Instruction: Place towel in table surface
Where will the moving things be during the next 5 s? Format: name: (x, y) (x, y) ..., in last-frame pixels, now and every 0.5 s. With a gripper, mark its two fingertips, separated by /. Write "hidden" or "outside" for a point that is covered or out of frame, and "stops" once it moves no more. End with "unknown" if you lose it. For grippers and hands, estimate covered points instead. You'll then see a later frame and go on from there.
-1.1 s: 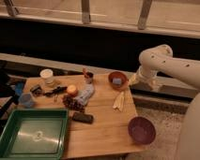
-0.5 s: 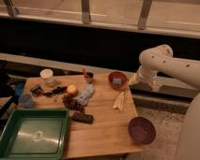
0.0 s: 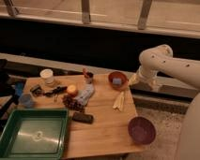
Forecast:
robot's right gripper: (132, 84)/(154, 87) (132, 84)/(154, 87) (132, 84)/(154, 87) (124, 81)/(146, 82) (101, 81)/(122, 79) (89, 84)/(111, 80) (94, 85)/(115, 82) (82, 90)/(102, 87) (69, 92)/(88, 90) (69, 92)/(88, 90) (73, 91)/(91, 92)

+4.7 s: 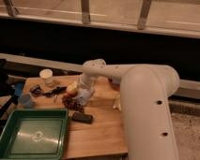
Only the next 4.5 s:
light blue-gray towel: (85, 95) (85, 96) (86, 96) (86, 97) (86, 97) (86, 98) (86, 96) (89, 92) (94, 93) (96, 100)
robot's right gripper: (72, 91)/(90, 91) (75, 91)/(92, 93) (79, 92)/(96, 94) (83, 92)/(100, 94) (82, 94)/(98, 96) (87, 95)/(93, 96) (89, 94)/(90, 94) (92, 88)/(93, 88) (98, 89)/(100, 89) (95, 96)/(106, 99)

